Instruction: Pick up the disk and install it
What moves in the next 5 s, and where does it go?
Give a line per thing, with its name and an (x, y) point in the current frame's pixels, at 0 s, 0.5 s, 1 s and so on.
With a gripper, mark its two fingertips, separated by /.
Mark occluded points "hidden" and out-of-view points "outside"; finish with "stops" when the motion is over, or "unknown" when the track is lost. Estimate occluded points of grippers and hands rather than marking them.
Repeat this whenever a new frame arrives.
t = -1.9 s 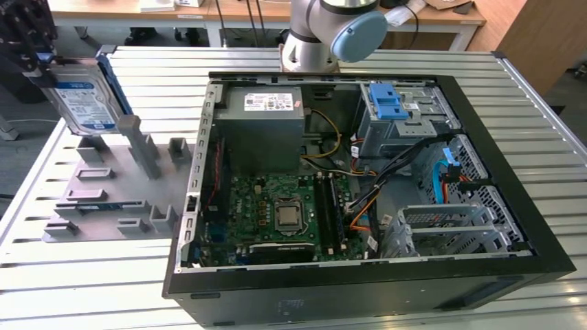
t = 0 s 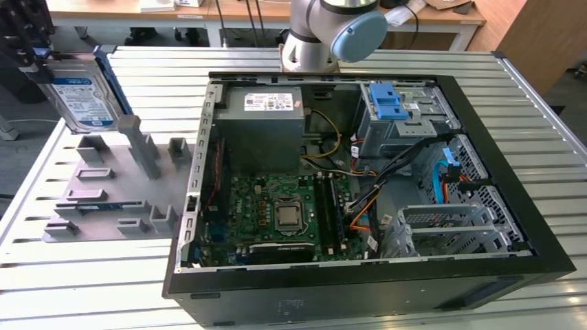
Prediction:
hard disk in blue caddy: (83, 92) (82, 90) (82, 89) (81, 88) (80, 87) (79, 86) (78, 84) (78, 83) stops
gripper: (55, 73)/(47, 84) (54, 71)/(46, 82) (53, 70)/(45, 81) (53, 69)/(44, 80) (52, 67)/(43, 78) (51, 66)/(42, 77) (50, 64)/(41, 75) (49, 63)/(40, 74) (48, 61)/(39, 72) stops

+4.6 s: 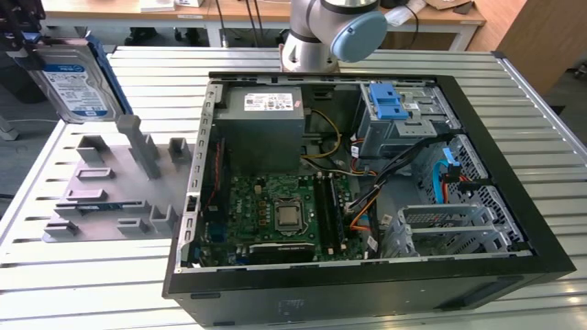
hard disk in blue caddy: (76, 80) (75, 78) (75, 77) (74, 76) (74, 75) (73, 73) (71, 70) (71, 69) (69, 67) stops
gripper: (47, 60)/(38, 71) (46, 58)/(37, 69) (44, 56)/(36, 67) (43, 54)/(35, 65) (42, 53)/(33, 63) (41, 51)/(32, 61) (39, 49)/(30, 59) (38, 46)/(29, 57) (37, 44)/(27, 55) (36, 43)/(26, 53) (34, 41)/(25, 51)

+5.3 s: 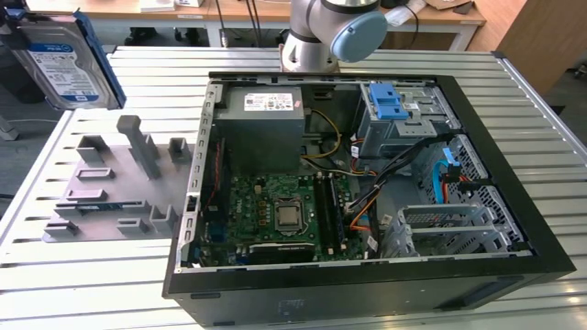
hard disk in blue caddy: (66, 61) (65, 59) (64, 57) (62, 55) (61, 52) (60, 50) (58, 48) (57, 47) stops
gripper: (33, 39)/(24, 50) (32, 37)/(22, 48) (30, 34)/(20, 45) (28, 32)/(19, 42) (27, 29)/(17, 40) (25, 26)/(14, 37) (23, 23)/(12, 34) (22, 22)/(11, 32) stops

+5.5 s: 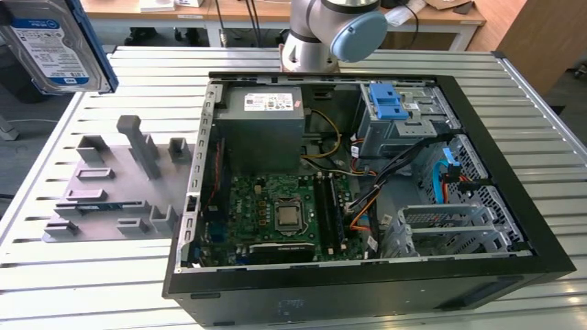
hard disk in blue caddy: (54, 41) (52, 37) (50, 34) (48, 30) (45, 27) stops
gripper: (18, 15)/(7, 26) (15, 11)/(4, 22) (12, 7)/(1, 17) (10, 3)/outside outside outside stops

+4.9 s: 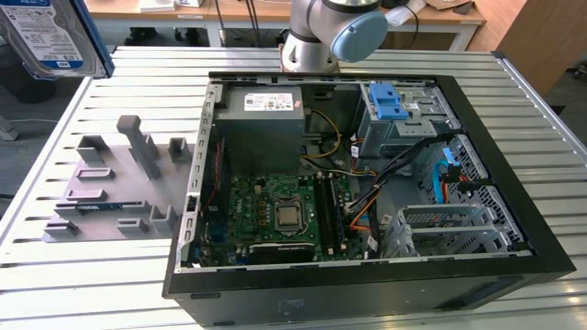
hard disk in blue caddy: (47, 23) (48, 24) (50, 24) (52, 25) (54, 25) (57, 25) (59, 25) (61, 26) (63, 26) stops
gripper: outside outside outside outside/(3, 5) outside/(6, 5) outside/(8, 5) outside/(11, 6) outside/(14, 6) outside/(16, 6) stops

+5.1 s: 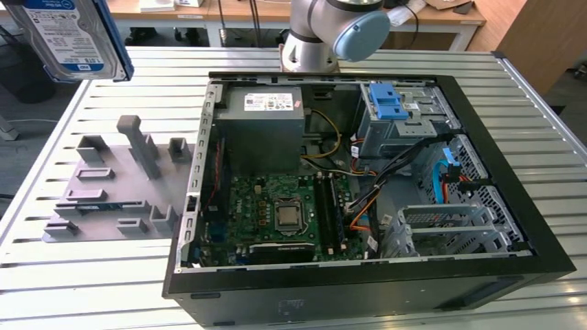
hard disk in blue caddy: (67, 27) (68, 26) (68, 26) (69, 26) (71, 26) (74, 27) (77, 27) (80, 28) (83, 28) (85, 29) (88, 30)
gripper: outside/(20, 6) outside/(20, 6) outside/(19, 5) outside/(21, 5) outside/(24, 6) outside/(29, 6) outside/(33, 6) outside/(37, 7) outside/(40, 7) outside/(43, 8) outside/(46, 9)

